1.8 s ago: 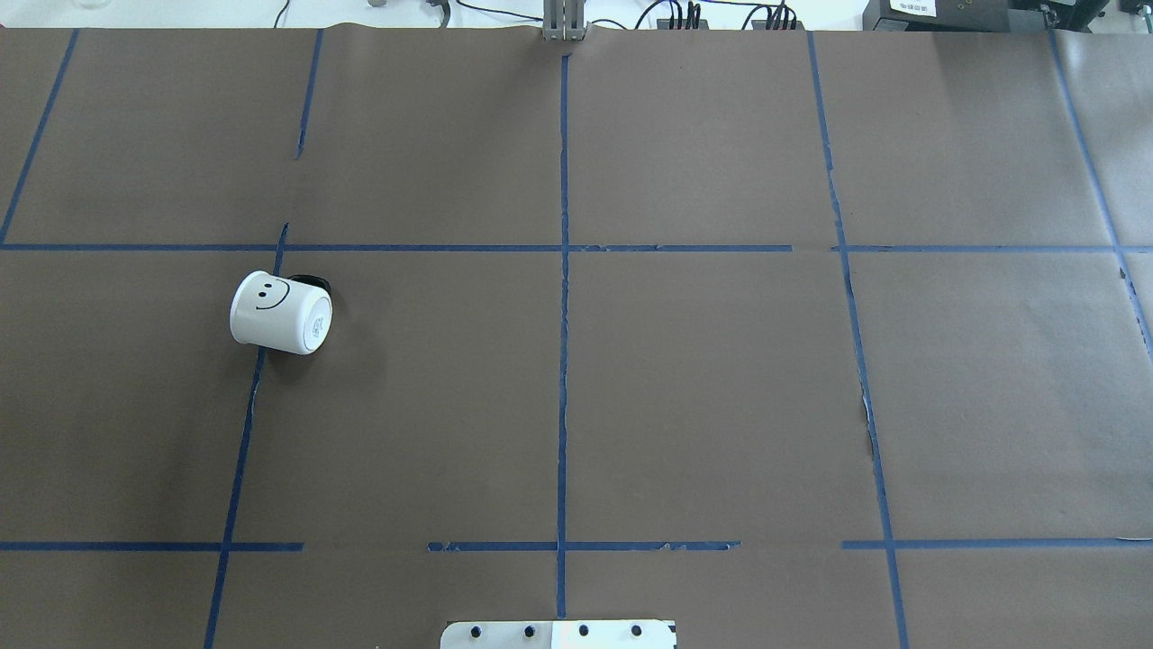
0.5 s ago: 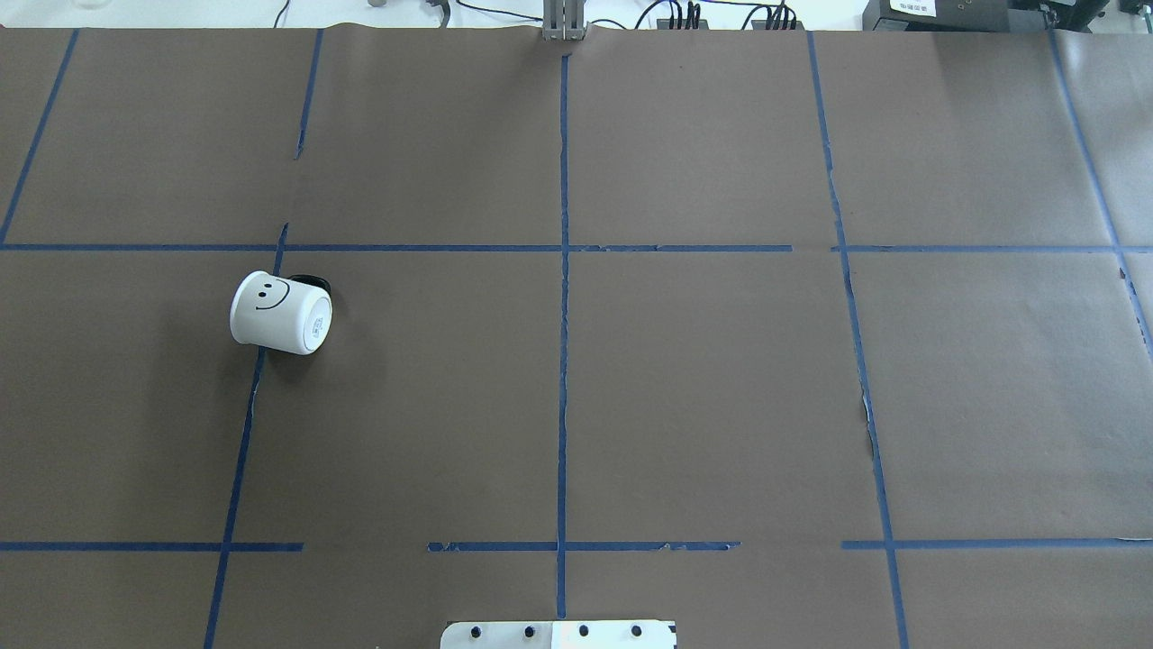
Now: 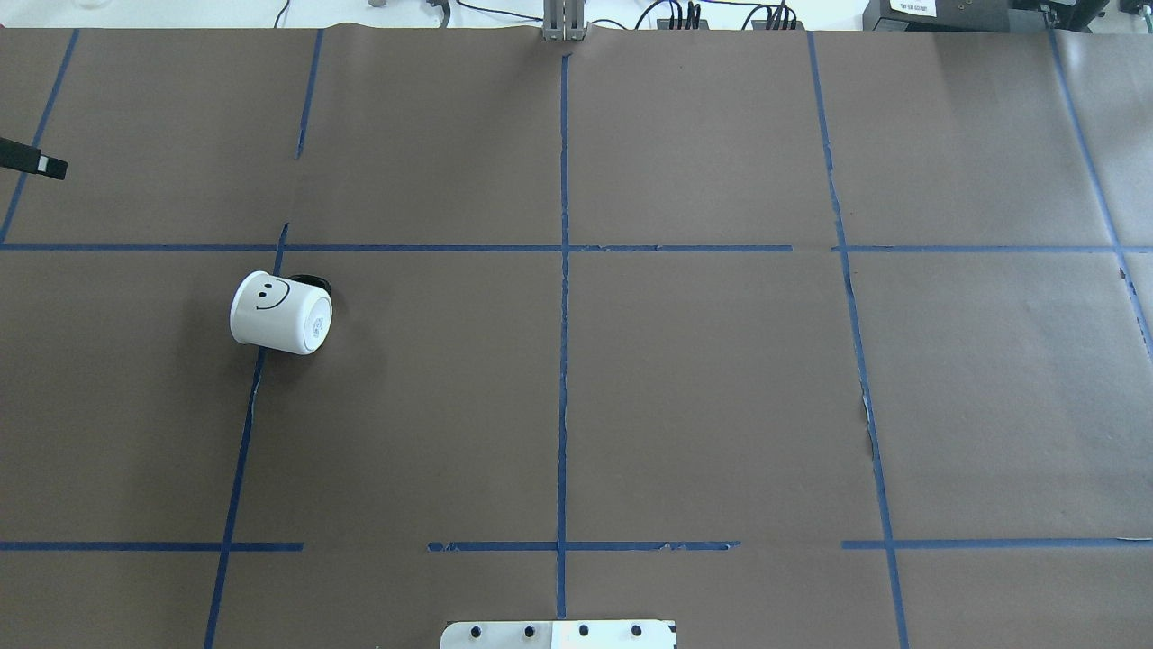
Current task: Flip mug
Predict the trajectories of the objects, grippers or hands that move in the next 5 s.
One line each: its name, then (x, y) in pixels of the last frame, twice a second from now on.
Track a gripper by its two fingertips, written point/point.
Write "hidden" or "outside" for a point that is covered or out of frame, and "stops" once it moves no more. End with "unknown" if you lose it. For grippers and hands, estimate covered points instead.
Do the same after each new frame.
white smiley mug with black handle: (281, 314) (281, 314) (281, 314) (281, 314) (281, 314) (281, 314) (281, 314) (282, 313) (290, 311) (301, 310) (326, 307)
robot's left gripper: (9, 158)/(63, 171) (68, 190)/(114, 184) (118, 213)/(152, 193) (191, 245)/(221, 223) (232, 272)/(262, 254) (248, 288)/(279, 271) (255, 299)/(283, 284) (264, 299)/(286, 287) (273, 295)/(292, 285) (296, 296)/(300, 294) (322, 298)/(324, 297)

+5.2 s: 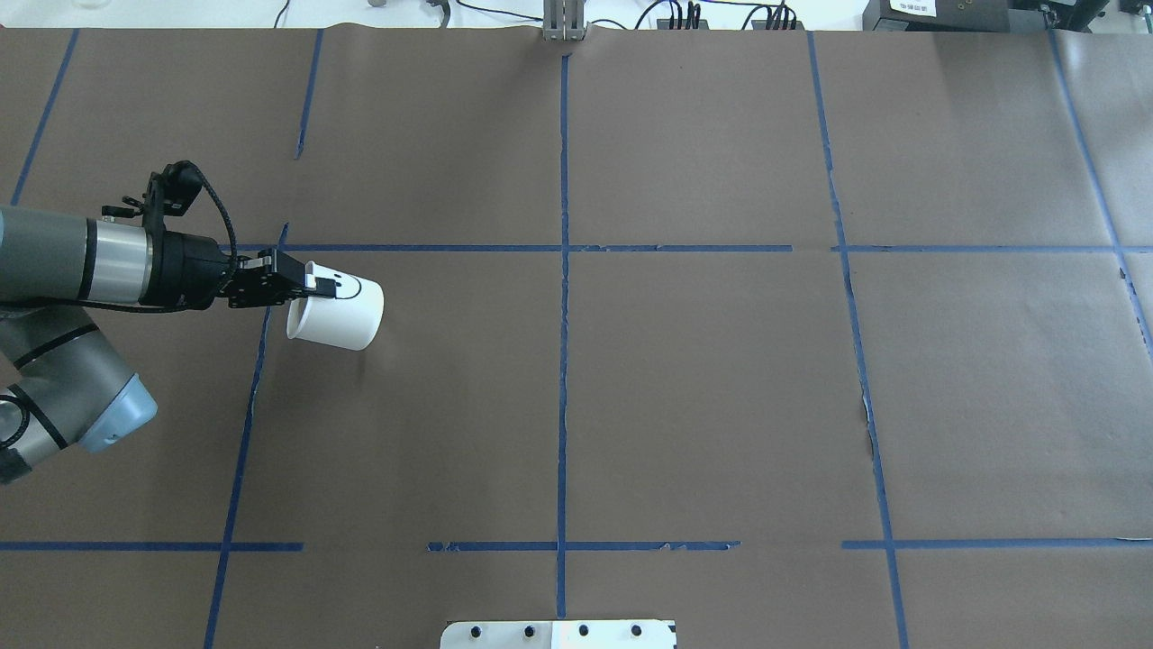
white smiley mug with black handle: (335, 306) (409, 294) (475, 295) (512, 305) (547, 318) (550, 324) (546, 337) stops
robot's left gripper: (337, 291)/(339, 289) (418, 271)/(421, 269) (492, 266)/(496, 264) (542, 273)/(547, 272) (576, 307)/(581, 306) (582, 310)/(587, 311) (578, 328)/(583, 329) (579, 340)/(591, 342) (551, 319)/(617, 328) (477, 260)/(550, 277) (364, 201)/(437, 227)

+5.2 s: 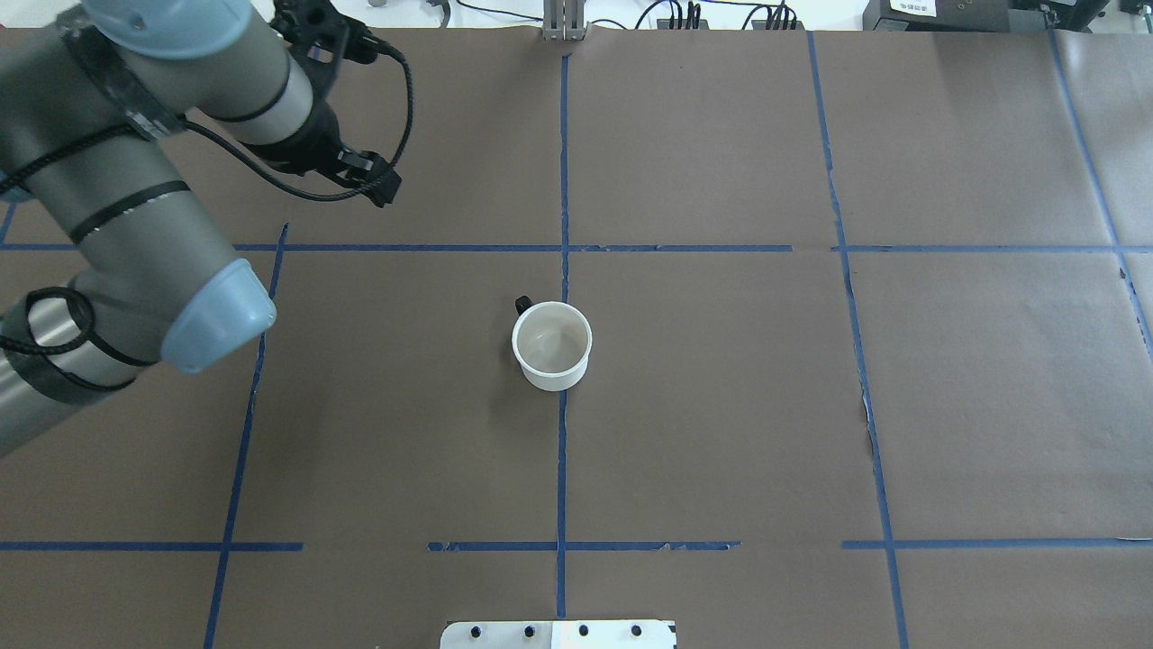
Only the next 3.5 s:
robot's left gripper: (308, 169)/(380, 198) (122, 102)/(186, 138) (33, 102)/(95, 133) outside/(12, 149) outside outside outside outside

